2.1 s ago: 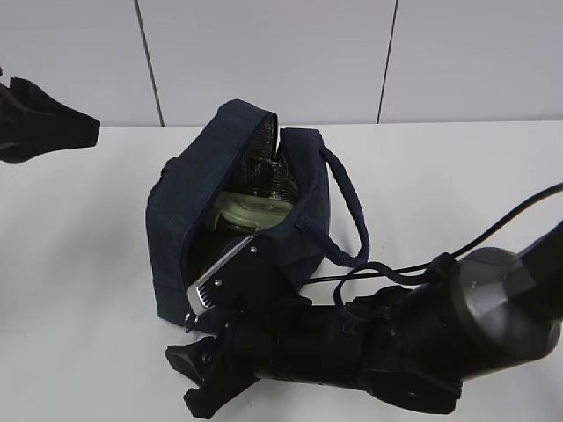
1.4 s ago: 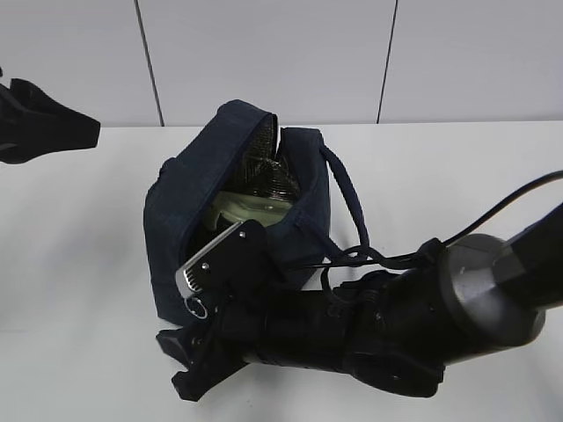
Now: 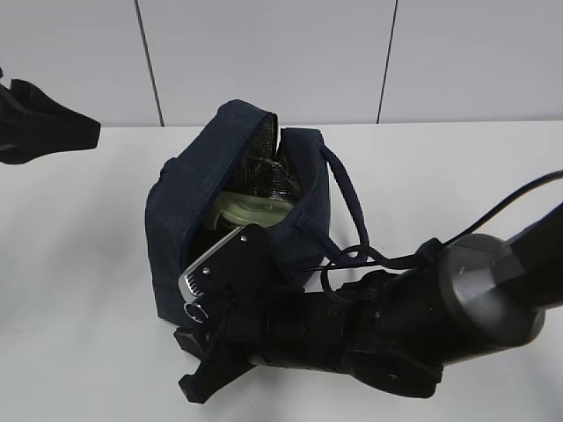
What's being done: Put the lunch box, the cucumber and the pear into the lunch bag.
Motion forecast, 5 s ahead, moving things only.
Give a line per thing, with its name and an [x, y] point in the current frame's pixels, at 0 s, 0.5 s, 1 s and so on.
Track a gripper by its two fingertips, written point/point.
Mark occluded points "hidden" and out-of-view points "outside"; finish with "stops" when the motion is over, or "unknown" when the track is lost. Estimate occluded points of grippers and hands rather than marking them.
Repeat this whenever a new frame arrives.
navy lunch bag: [239, 215] [239, 215] [239, 215] [239, 215] [240, 215] [243, 212] [244, 211] [228, 232] [225, 235] [223, 238] [221, 239]
robot's left gripper: [82, 102]/[101, 108] [82, 102]/[101, 108] [82, 102]/[101, 108] [82, 102]/[101, 108] [81, 103]/[101, 108] [84, 109]/[103, 114] [93, 122]/[112, 128] [93, 123]/[112, 128] [93, 123]/[112, 128] [92, 127]/[111, 133] [95, 171]/[113, 179]
robot's right gripper: [179, 343]/[199, 321] [180, 344]/[201, 322] [183, 342]/[203, 320] [184, 339]/[204, 318] [200, 323]/[200, 323] [211, 292]/[211, 292] [200, 290]/[200, 290] [203, 333]/[203, 333] [180, 377]/[180, 377] [157, 276]/[157, 276] [169, 223]/[169, 223]

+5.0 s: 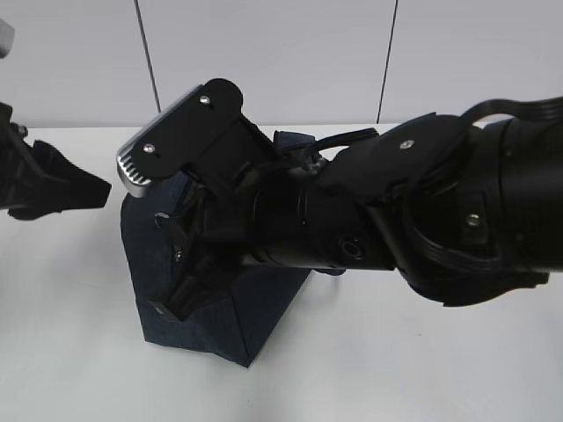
robot's left gripper: [94, 161]/[112, 169] [110, 236]/[120, 247] [127, 251]/[135, 263] [145, 262]/[153, 272] [167, 270]/[168, 270] [168, 266]/[168, 266] [168, 260]/[169, 260] [166, 267]/[167, 267] [166, 269]/[166, 269] [165, 270]/[165, 271] [149, 262]/[168, 280]
robot's right gripper: [170, 225]/[170, 225] [170, 222]/[170, 222] [170, 222]/[170, 222] [170, 222]/[170, 222] [169, 221]/[169, 221] [166, 145]/[166, 145] [213, 105]/[213, 105] [254, 86]/[254, 86] [281, 116]/[281, 116] [282, 146]/[286, 151] [291, 91]/[316, 114]

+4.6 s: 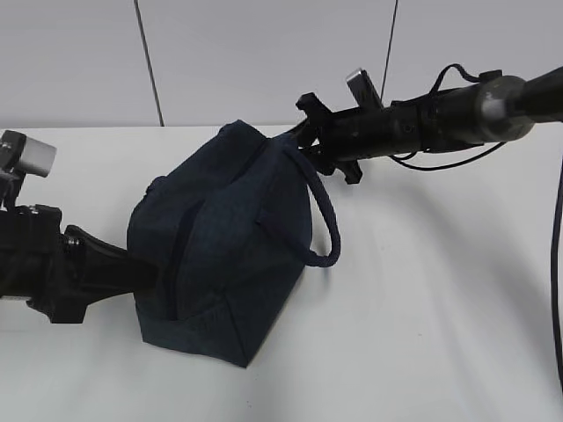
robot's left gripper: [163, 269]/[167, 274] [138, 258]/[158, 277] [51, 232]/[77, 252] outside outside outside stops
robot's right gripper: [281, 138]/[293, 153] [294, 71]/[320, 95] [281, 35]/[300, 66] [299, 95]/[305, 105] outside outside outside outside outside outside outside

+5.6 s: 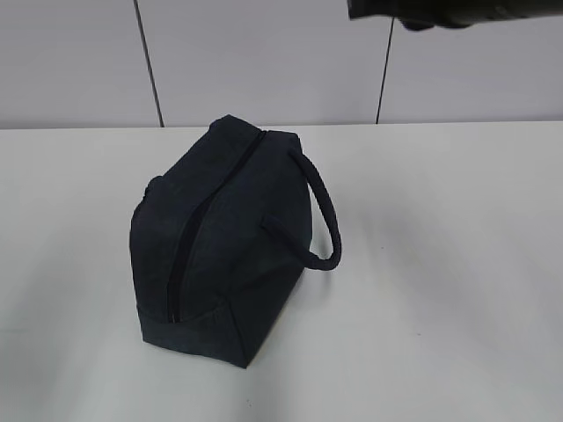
robot's right gripper: outside [463, 58]/[463, 58] [558, 104]/[558, 104] outside outside stops

